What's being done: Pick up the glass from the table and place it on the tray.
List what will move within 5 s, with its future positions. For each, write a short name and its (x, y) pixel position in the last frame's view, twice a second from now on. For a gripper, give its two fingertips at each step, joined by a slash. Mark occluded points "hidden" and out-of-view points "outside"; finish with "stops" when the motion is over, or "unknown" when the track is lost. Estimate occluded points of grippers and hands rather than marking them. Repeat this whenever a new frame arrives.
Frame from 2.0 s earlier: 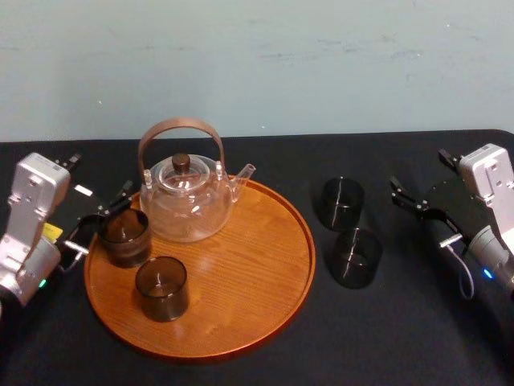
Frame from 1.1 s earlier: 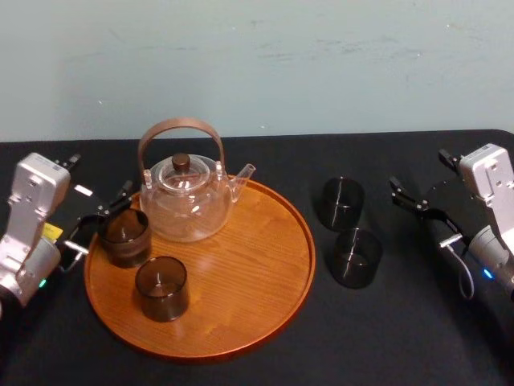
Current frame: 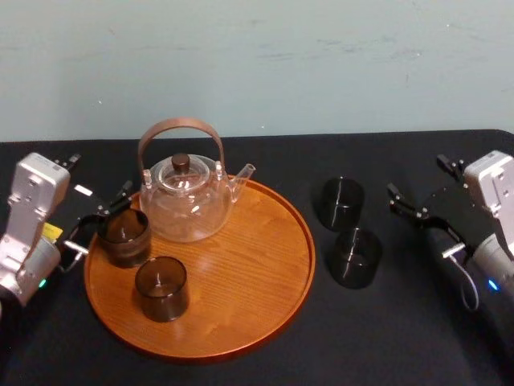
robot's right gripper: (393, 184)/(438, 159) (375, 207)/(419, 177) (356, 226)/(399, 193) (349, 239)/(389, 209) (343, 252)/(382, 222) (348, 260)/(387, 232) (349, 271)/(387, 243) (347, 271)/(384, 245) (342, 266)/(378, 241) (332, 260)/(367, 235) (332, 258)/(366, 234)

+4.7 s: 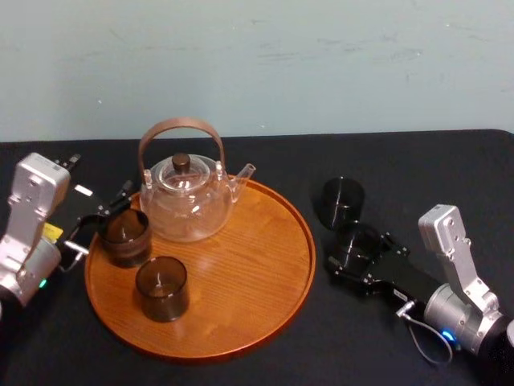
smoky glass cup: (354, 253) (354, 250) (354, 247) (339, 248) (301, 255) (265, 263) (243, 270) (234, 275) (230, 281) stops
robot's right gripper: (331, 258)/(366, 234) (333, 257)/(365, 235) (333, 257)/(365, 235) (317, 254)/(349, 229) (277, 268)/(306, 239) (239, 277)/(267, 245) (218, 284)/(245, 250) (210, 292)/(236, 257) (208, 297)/(235, 262) (208, 299)/(236, 260) (208, 294)/(238, 254)

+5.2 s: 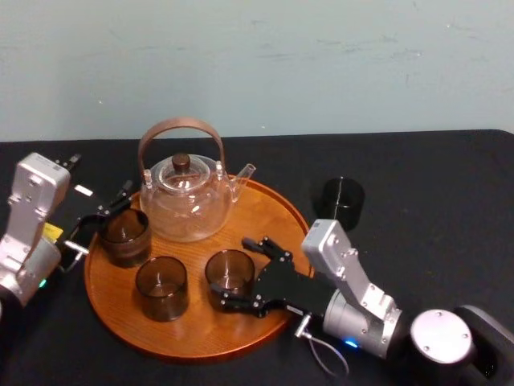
robot's right gripper: (213, 281)/(243, 241) (234, 258)/(268, 217) (297, 235)/(334, 203) (355, 225)/(396, 202) (355, 210)/(394, 191) (337, 211)/(374, 192) (328, 204)/(364, 184) (318, 202)/(352, 182) (320, 201)/(352, 183) (321, 201)/(352, 183) (320, 193)/(352, 174)

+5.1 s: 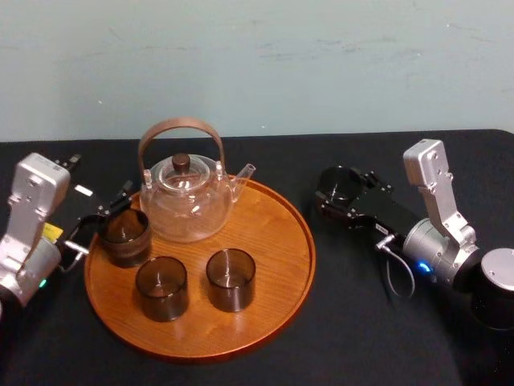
smoky glass cup: (338, 194) (314, 195) (297, 198) (289, 202) (293, 204) (289, 202) (283, 206) (277, 211) (273, 215) (270, 219) (268, 223)
robot's right gripper: (318, 191)/(350, 172) (294, 195)/(325, 172) (275, 200)/(305, 175) (267, 205)/(297, 179) (274, 206)/(304, 181) (269, 203)/(299, 177) (262, 209)/(292, 182) (258, 214)/(287, 186) (252, 219)/(281, 191) (250, 224)/(278, 196) (247, 228)/(275, 200)

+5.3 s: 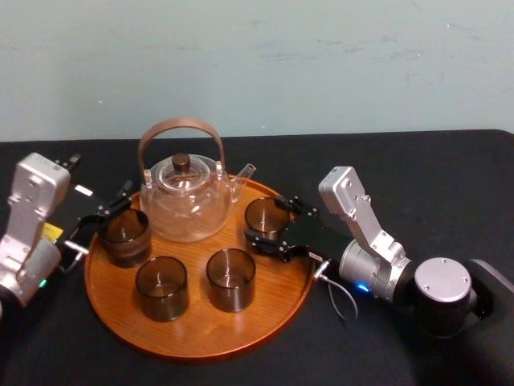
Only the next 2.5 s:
robot's right gripper: (247, 228)/(275, 200) (246, 230)/(277, 199) (250, 217)/(283, 185) (268, 195)/(303, 164) (326, 186)/(364, 160) (370, 192)/(411, 171)

